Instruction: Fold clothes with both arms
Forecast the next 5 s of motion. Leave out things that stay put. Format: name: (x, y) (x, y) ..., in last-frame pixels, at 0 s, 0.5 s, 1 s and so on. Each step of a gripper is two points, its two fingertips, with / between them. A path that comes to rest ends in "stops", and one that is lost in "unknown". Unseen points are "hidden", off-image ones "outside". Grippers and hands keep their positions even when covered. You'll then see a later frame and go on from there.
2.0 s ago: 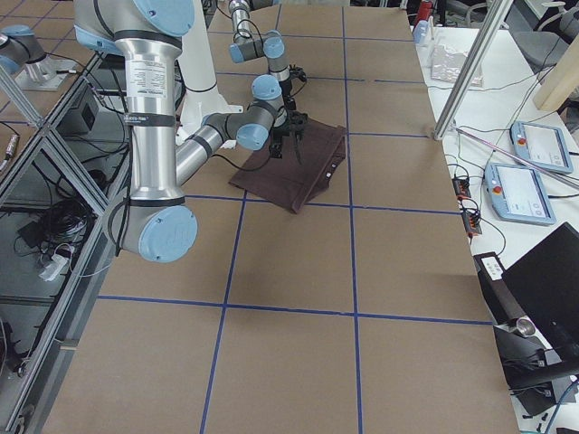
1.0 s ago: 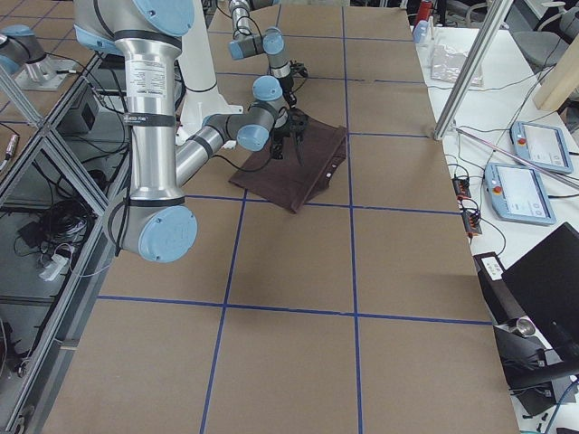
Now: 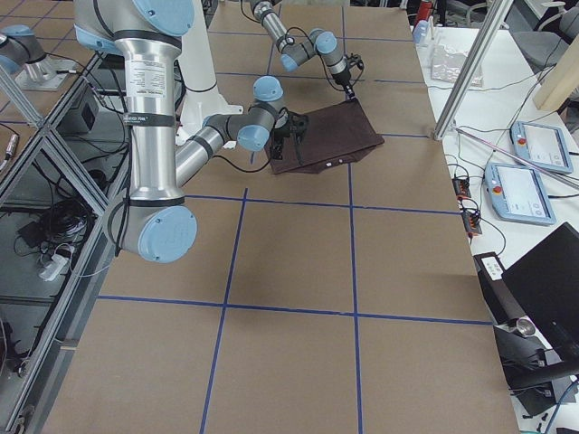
dark brown shirt: (325, 137) (336, 136) stops
robot's left gripper: (353, 101)/(354, 102) (380, 106)/(380, 106) (387, 109)/(388, 110) (386, 102)/(388, 110) (367, 88)/(369, 97) (352, 74)/(353, 82) (345, 70)/(345, 78) stops
robot's right gripper: (287, 138)/(281, 158) (289, 139)/(282, 159) (289, 139)/(282, 159) (294, 141)/(288, 161) (301, 147)/(297, 165) (301, 137)/(299, 152) (292, 137)/(291, 150) (287, 145)/(286, 157) (286, 149)/(285, 160) (286, 151)/(285, 162) (289, 156)/(289, 167)

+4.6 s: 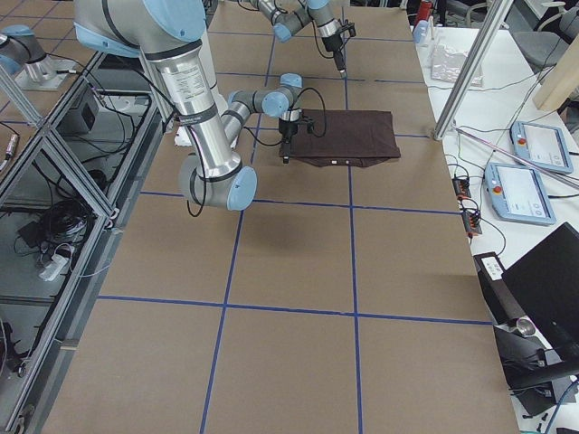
robot's right gripper: (287, 152)/(286, 163) (290, 158)/(289, 169) (291, 170)/(291, 181) (310, 150)/(311, 163) (331, 144)/(333, 157) (335, 146)/(338, 159) (329, 151)/(331, 164) (327, 154)/(329, 167) (328, 155)/(330, 168) (333, 157)/(335, 170) (343, 165)/(345, 178)

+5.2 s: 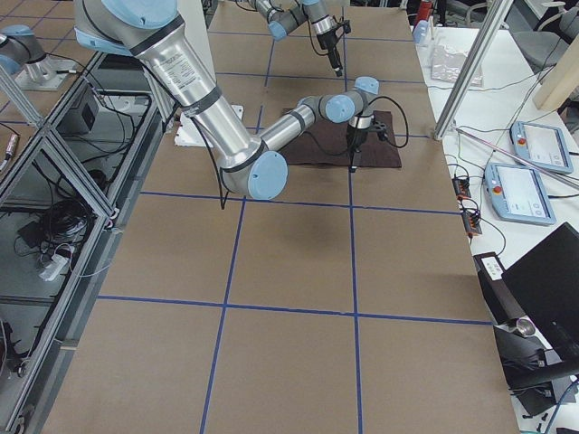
robot's left gripper: (340, 71)/(340, 77) (333, 76)/(333, 82) (310, 91)/(315, 96) (296, 99)/(303, 106) (282, 105)/(289, 114) (282, 107)/(288, 115) (283, 109)/(288, 115) (286, 111)/(287, 112) stops
robot's right gripper: (348, 159)/(351, 172) (348, 134)/(350, 149) (319, 123)/(319, 140) (309, 122)/(306, 139) (308, 123)/(306, 140) (308, 122)/(306, 140) (308, 123)/(306, 140) (308, 123)/(306, 140) (305, 123)/(298, 139) (294, 133)/(281, 146) (291, 148)/(277, 160)

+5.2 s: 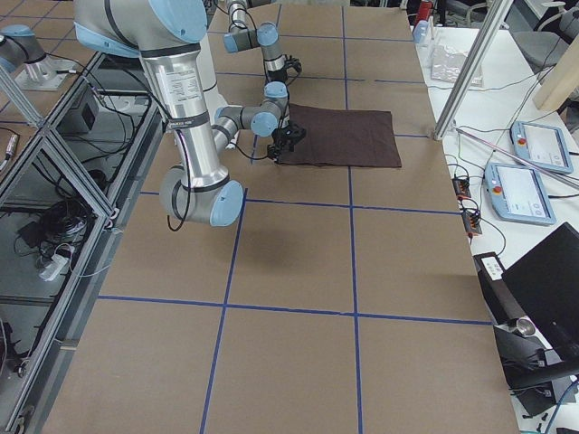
dark brown shirt: (340, 137) (340, 137) (340, 137) (335, 135) (330, 133) (325, 131) (319, 129) (314, 128) (321, 128) (329, 128) (337, 128)
robot's left gripper: (287, 107)/(287, 108) (287, 107)/(287, 108) (287, 107)/(287, 107) (287, 107)/(287, 107) (287, 105)/(287, 105) (269, 94)/(269, 94) (258, 91)/(258, 91) (281, 83)/(281, 84) (331, 87)/(331, 87) (358, 92)/(361, 96) (366, 79)/(372, 86)
robot's right gripper: (291, 151)/(277, 163) (291, 153)/(278, 164) (290, 154)/(282, 162) (290, 154)/(289, 155) (292, 149)/(291, 150) (279, 135)/(278, 136) (270, 131)/(269, 131) (294, 127)/(294, 127) (340, 128)/(340, 128) (371, 132)/(367, 139) (377, 129)/(368, 144)

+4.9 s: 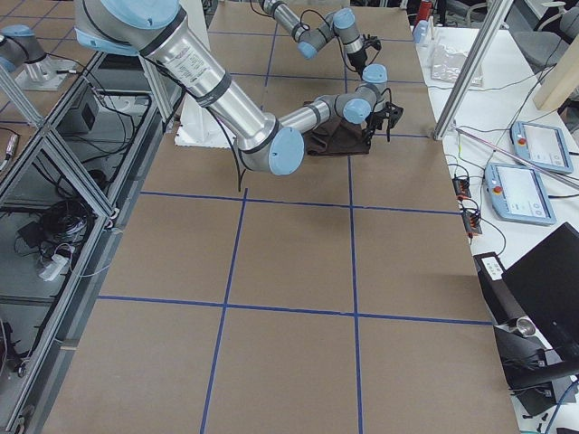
robot's left gripper: (364, 82)/(370, 89) (367, 71)/(373, 78) (355, 88)/(360, 95) (355, 95)/(358, 99) (357, 96)/(359, 100) (353, 101)/(354, 104) (356, 100)/(356, 100) (366, 89)/(366, 89) (368, 84)/(371, 88) (369, 76)/(374, 85) (367, 74)/(371, 83)
robot's right gripper: (378, 130)/(368, 144) (372, 120)/(362, 136) (372, 118)/(363, 134) (372, 120)/(363, 136) (372, 123)/(363, 139) (372, 124)/(363, 140) (373, 123)/(364, 139) (373, 125)/(363, 142) (370, 127)/(361, 143) (361, 118)/(357, 136) (342, 114)/(345, 129)

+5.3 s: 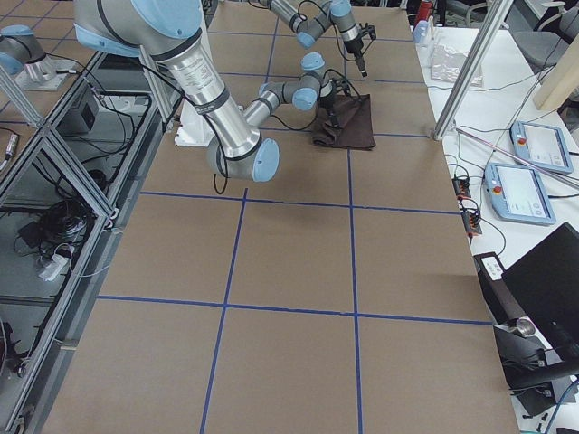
robot's left gripper: (363, 68)/(365, 77) (360, 65)/(361, 74) (360, 65)/(361, 74) (360, 65)/(361, 74) (360, 65)/(361, 74) (361, 65)/(362, 74) (361, 65)/(362, 74) (362, 63)/(363, 72) (371, 38)/(369, 47) (369, 6)/(366, 15) (363, 5)/(360, 15)
robot's right gripper: (332, 114)/(337, 127) (324, 115)/(329, 126) (322, 118)/(325, 125) (325, 124)/(325, 124) (339, 124)/(339, 124) (354, 130)/(354, 130) (362, 138)/(362, 139) (369, 138)/(373, 145) (385, 161)/(392, 179) (380, 206)/(386, 232) (374, 236)/(376, 265)

